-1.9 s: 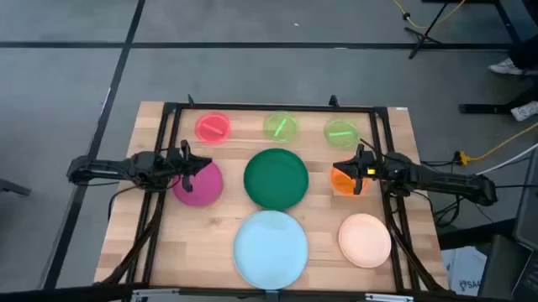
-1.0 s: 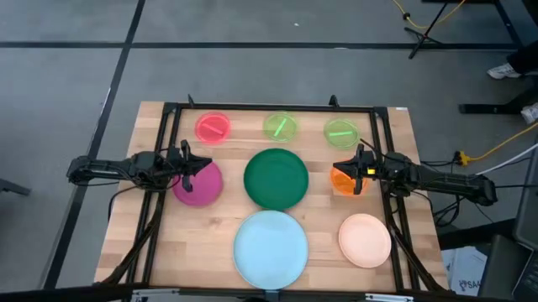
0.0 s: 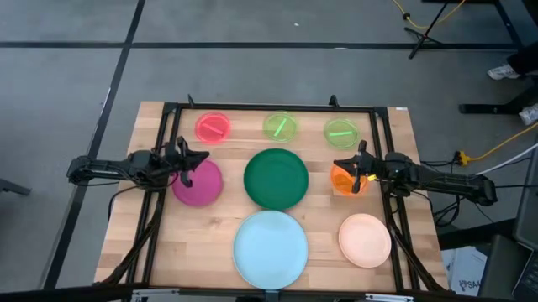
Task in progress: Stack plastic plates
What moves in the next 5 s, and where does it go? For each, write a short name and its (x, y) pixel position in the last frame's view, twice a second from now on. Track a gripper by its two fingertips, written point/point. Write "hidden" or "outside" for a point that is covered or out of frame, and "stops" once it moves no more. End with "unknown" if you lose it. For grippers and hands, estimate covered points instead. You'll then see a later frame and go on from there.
robot's left gripper: (209, 152)/(209, 152) (209, 149)/(209, 149) (213, 152)/(213, 152) (210, 143)/(211, 145) (214, 143)/(217, 150) (219, 144)/(222, 151) (222, 146)/(225, 152) (224, 150)/(227, 157) stops
robot's right gripper: (334, 162)/(334, 162) (332, 161)/(332, 161) (319, 161)/(319, 161) (310, 162)/(311, 159) (299, 166)/(305, 156) (301, 164)/(308, 156) (301, 167)/(309, 161) (291, 180)/(297, 172) (294, 207)/(298, 196) (295, 210)/(299, 199) (300, 176)/(309, 170)

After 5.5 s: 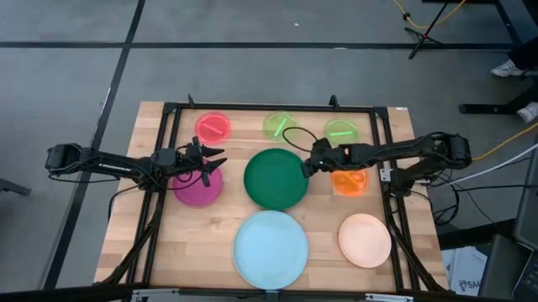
dark green plate: (276, 179) (276, 179) (277, 179) (277, 179) (278, 180) (277, 185) (276, 222) (271, 247) stops
robot's right gripper: (305, 165)/(315, 161) (301, 172)/(311, 167) (302, 173)/(307, 171) (303, 168)/(303, 168) (302, 163)/(302, 163) (299, 163)/(299, 163) (289, 194)/(289, 194) (278, 215)/(278, 215) (278, 218)/(279, 213) (296, 223)/(298, 217) (316, 247)/(319, 240)

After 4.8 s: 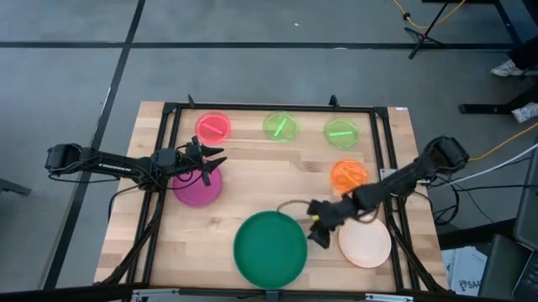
dark green plate: (270, 249) (270, 249) (267, 250) (266, 251) (268, 245) (271, 237) (272, 224) (272, 204) (268, 211) stops
light blue plate: (270, 249) (270, 249) (269, 249) (267, 249) (269, 243) (272, 235) (273, 222) (272, 202) (270, 209) stops
robot's left gripper: (224, 150)/(227, 157) (224, 150)/(227, 157) (224, 150)/(227, 157) (224, 150)/(227, 157) (224, 150)/(227, 157) (224, 149)/(227, 156) (224, 149)/(227, 156) (225, 151)/(227, 158) (226, 155)/(228, 162) (228, 159)/(230, 166) (218, 188)/(217, 196)
robot's right gripper: (309, 239)/(312, 232) (308, 252)/(311, 245) (303, 251)/(307, 245) (303, 239)/(303, 238) (298, 226)/(298, 226) (293, 211)/(293, 210) (290, 183)/(291, 183) (290, 176)/(291, 175) (303, 186)/(307, 178) (303, 188)/(307, 179) (296, 184)/(300, 174)

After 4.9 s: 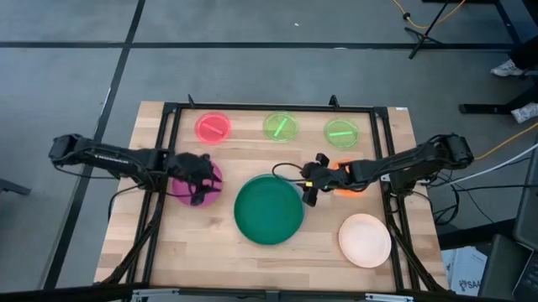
pale pink plate: (365, 241) (365, 241) (365, 241) (365, 241) (365, 241) (365, 241) (346, 245) (327, 250) (298, 232) (270, 213) (269, 213)
robot's left gripper: (221, 184)/(220, 192) (212, 198)/(211, 205) (216, 197)/(215, 205) (225, 199)/(223, 207) (224, 203)/(223, 211) (225, 200)/(224, 209) (226, 198)/(225, 206) (227, 201)/(226, 210) (223, 211)/(222, 219) (209, 208)/(209, 216) (210, 207)/(210, 216)
robot's right gripper: (296, 184)/(300, 174) (294, 185)/(298, 176) (302, 198)/(304, 187) (332, 213)/(335, 203) (352, 221)/(355, 211) (356, 219)/(358, 211) (351, 217)/(352, 216) (332, 224)/(332, 224) (301, 204)/(301, 204) (282, 195)/(282, 195) (280, 197)/(282, 193)

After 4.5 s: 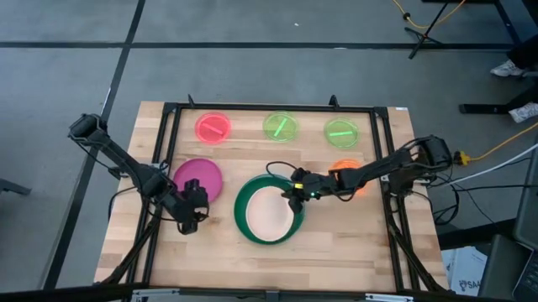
magenta plate: (198, 182) (198, 182) (198, 182) (202, 181) (213, 180) (224, 179) (256, 201) (266, 209) stops
robot's left gripper: (209, 208)/(209, 216) (210, 207)/(210, 216) (208, 202)/(209, 210) (204, 197)/(206, 205) (204, 199)/(204, 200) (224, 201)/(224, 202) (251, 225)/(250, 226) (255, 228)/(254, 231) (248, 224)/(246, 230) (242, 208)/(240, 215) (239, 204)/(239, 210)
robot's right gripper: (282, 195)/(282, 195) (280, 197)/(282, 193) (286, 197)/(289, 189) (292, 193)/(297, 185) (292, 192)/(296, 185) (292, 191)/(297, 184) (292, 191)/(297, 184) (292, 192)/(297, 184) (292, 192)/(297, 184) (293, 191)/(298, 183) (317, 192)/(321, 185)

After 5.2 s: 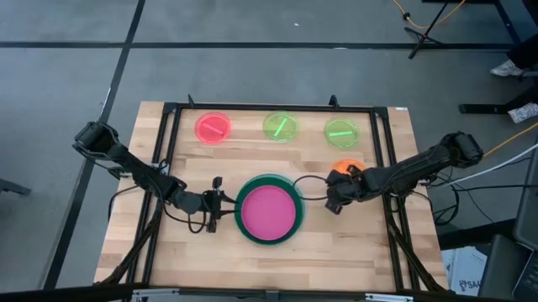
small translucent orange plate: (349, 177) (349, 176) (350, 175) (327, 184) (299, 194) (270, 204) stops
robot's right gripper: (330, 194)/(335, 187) (334, 190)/(339, 183) (335, 189)/(339, 183) (329, 186)/(329, 185) (298, 190)/(298, 190) (276, 216)/(276, 216) (271, 222)/(271, 221) (280, 216)/(280, 204) (304, 173)/(308, 162) (321, 144)/(329, 137) (324, 142)/(332, 136)

